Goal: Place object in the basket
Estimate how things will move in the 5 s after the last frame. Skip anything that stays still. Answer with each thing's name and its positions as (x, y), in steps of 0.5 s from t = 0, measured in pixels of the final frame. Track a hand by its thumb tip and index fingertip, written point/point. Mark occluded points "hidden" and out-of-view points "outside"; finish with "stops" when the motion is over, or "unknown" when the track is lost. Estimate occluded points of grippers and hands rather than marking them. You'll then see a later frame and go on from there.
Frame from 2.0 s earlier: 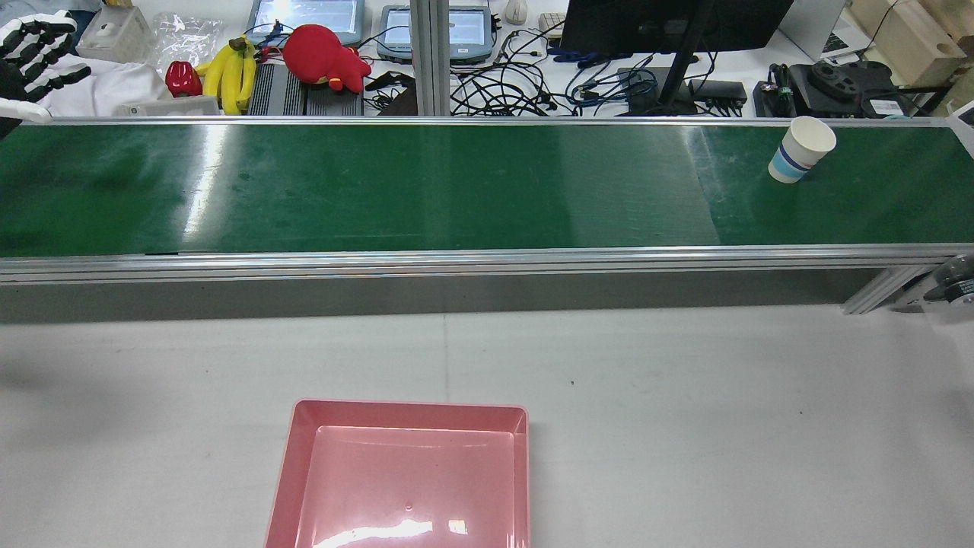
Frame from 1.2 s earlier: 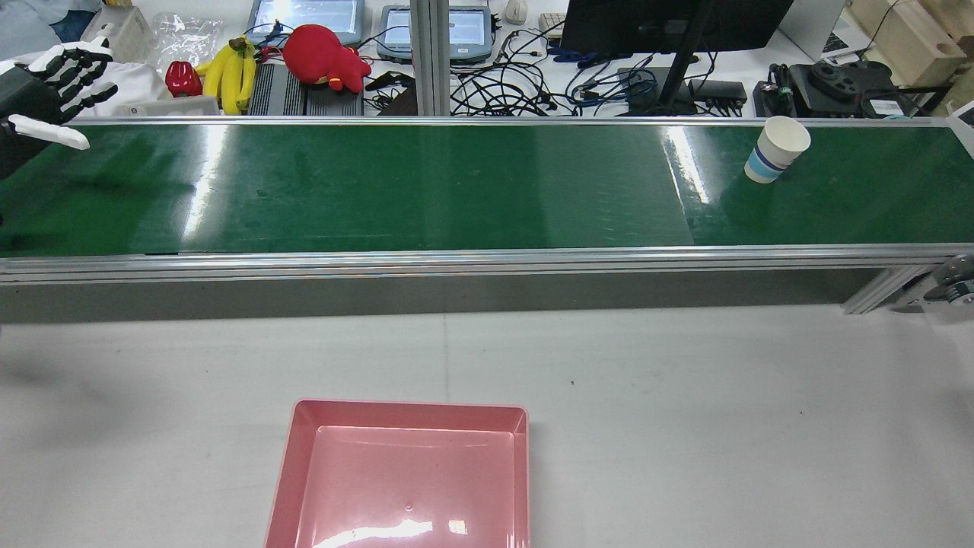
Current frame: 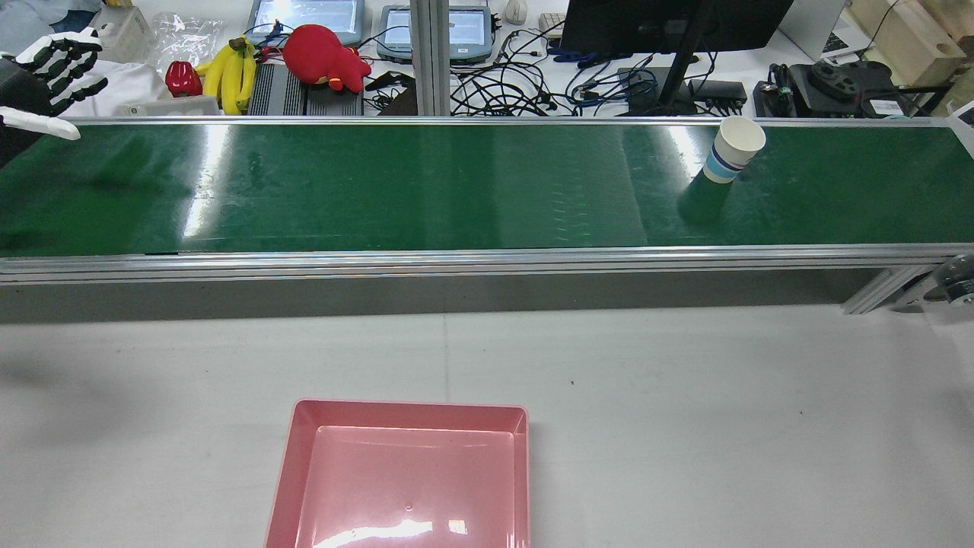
white paper cup with blue stripes: (734, 149) (715, 149) (697, 149) (680, 149) (662, 149) (643, 149) (625, 149) (607, 149) (590, 149) (571, 149) (553, 149)
black and white robot hand: (78, 135)/(100, 46) (74, 133)/(98, 44) (72, 131)/(97, 41) (73, 128)/(97, 38) (64, 119)/(90, 29) (60, 115)/(87, 23) (58, 114)/(86, 21) (57, 113)/(86, 20) (55, 113)/(85, 20) (61, 120)/(90, 25) (71, 128)/(97, 32)

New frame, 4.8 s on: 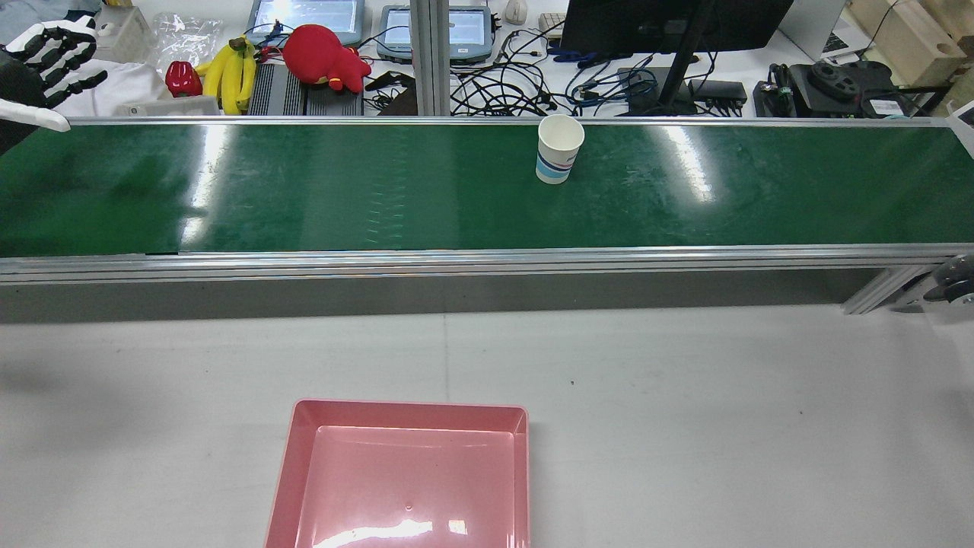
white paper cup with blue stripes: (558, 149) (540, 149) (521, 149) (504, 149) (490, 148) (476, 148) (452, 148) (428, 148) (407, 148) (386, 148) (378, 148)
black and white robot hand: (67, 126)/(94, 30) (79, 131)/(104, 35) (91, 136)/(113, 40) (99, 141)/(119, 46) (103, 147)/(123, 53) (107, 152)/(126, 59) (108, 154)/(128, 60) (109, 155)/(130, 61) (127, 154)/(147, 63) (149, 153)/(168, 65) (155, 155)/(173, 67)

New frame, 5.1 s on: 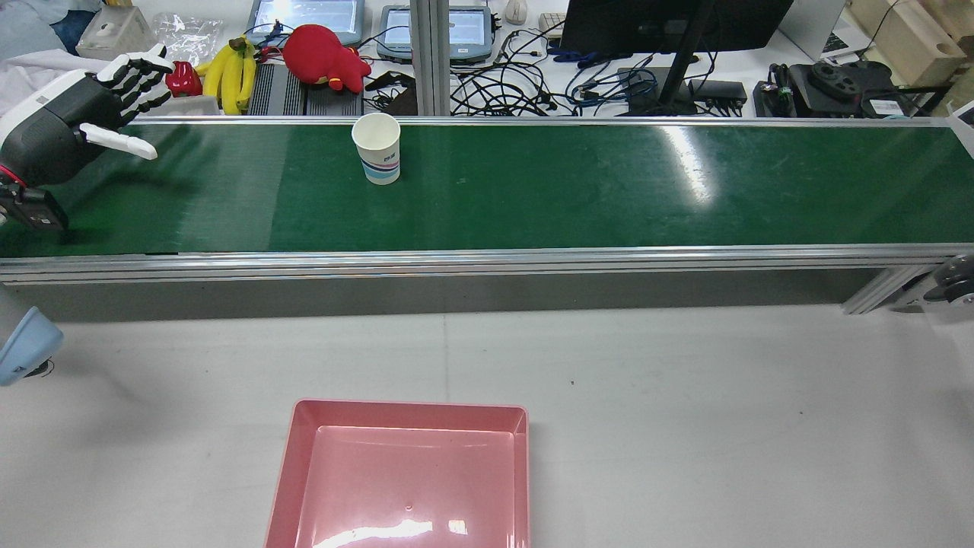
white paper cup with blue stripes: (377, 148) (351, 148) (326, 148) (303, 148) (292, 148) (266, 148) (251, 148) (237, 148) (215, 148) (186, 148) (166, 148)
black and white robot hand: (155, 155)/(173, 67) (158, 160)/(176, 72) (155, 168)/(176, 78) (152, 174)/(175, 83) (151, 177)/(173, 85) (149, 177)/(174, 85) (155, 175)/(178, 87) (158, 178)/(179, 88) (155, 177)/(175, 88) (158, 183)/(177, 93) (159, 184)/(178, 95)

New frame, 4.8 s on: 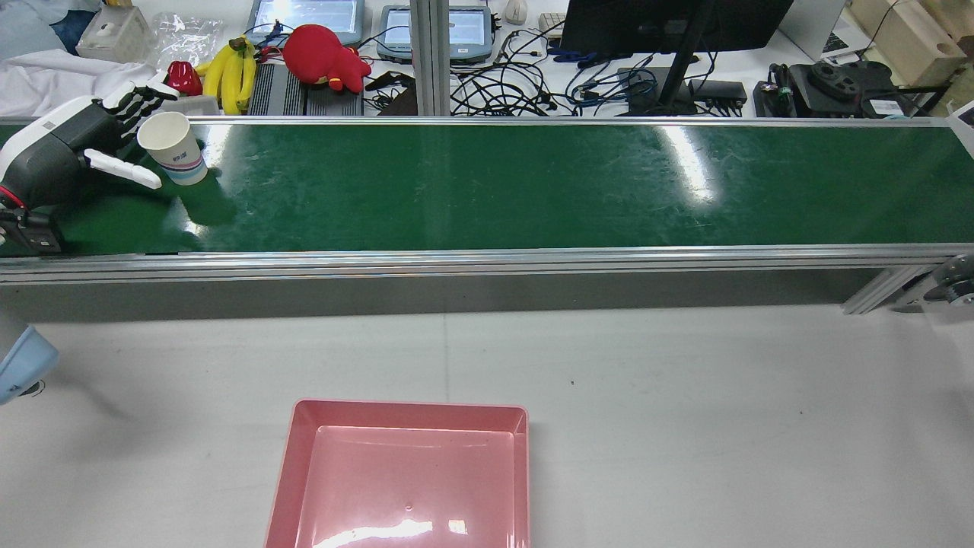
white paper cup with blue stripes: (172, 148) (154, 148) (141, 148) (135, 180) (129, 213) (163, 275) (209, 327) (276, 404) (327, 472) (329, 494) (328, 517)
black and white robot hand: (158, 184)/(178, 94) (160, 184)/(177, 98) (167, 171)/(184, 111) (164, 200)/(192, 141) (160, 230)/(200, 171) (197, 298)/(244, 236) (244, 357)/(291, 293) (307, 439)/(352, 367) (355, 507)/(399, 406) (339, 520)/(398, 387) (301, 533)/(387, 376)

